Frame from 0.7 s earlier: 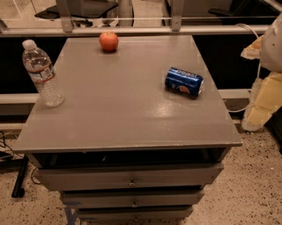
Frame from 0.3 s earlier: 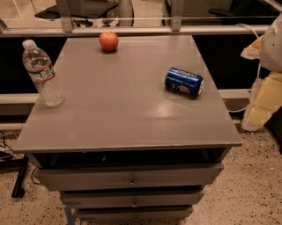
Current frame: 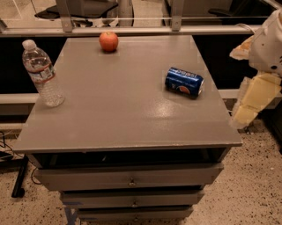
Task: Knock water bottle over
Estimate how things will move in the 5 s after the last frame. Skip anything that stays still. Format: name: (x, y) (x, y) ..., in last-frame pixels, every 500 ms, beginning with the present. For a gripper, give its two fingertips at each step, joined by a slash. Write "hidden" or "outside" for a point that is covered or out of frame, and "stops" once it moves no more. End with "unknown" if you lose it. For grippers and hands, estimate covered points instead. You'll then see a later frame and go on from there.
clear plastic water bottle: (43, 75) (43, 75) (43, 75) (43, 75) (43, 75) (43, 75) (43, 75) (42, 75) (40, 76) (41, 77) (52, 70)
robot gripper with yellow fingers: (235, 126)/(231, 55) (181, 108)/(183, 45) (144, 96)/(153, 37) (124, 91)/(136, 33) (116, 92)/(132, 34) (85, 92)/(104, 38) (54, 91)/(77, 42) (30, 90)/(55, 47) (23, 87)/(42, 55) (22, 82)/(36, 61) (35, 73)/(44, 56)

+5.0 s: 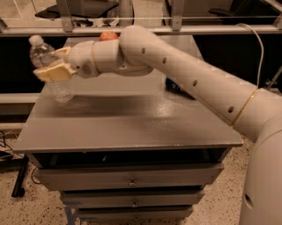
clear plastic water bottle: (52, 70) (81, 55) (100, 53) (109, 59) (111, 71) (111, 77) (111, 82) (111, 87) (113, 90) (116, 93) (115, 97)
robot gripper with yellow fingers: (35, 73)/(44, 56) (69, 59)/(75, 45) (89, 58)/(92, 44) (99, 67)/(100, 52) (102, 82)/(104, 65) (102, 88)/(104, 71) (102, 93)/(104, 77) (101, 99)/(103, 83) (100, 109)/(104, 79) (100, 116)/(108, 73) (116, 108)/(128, 63)

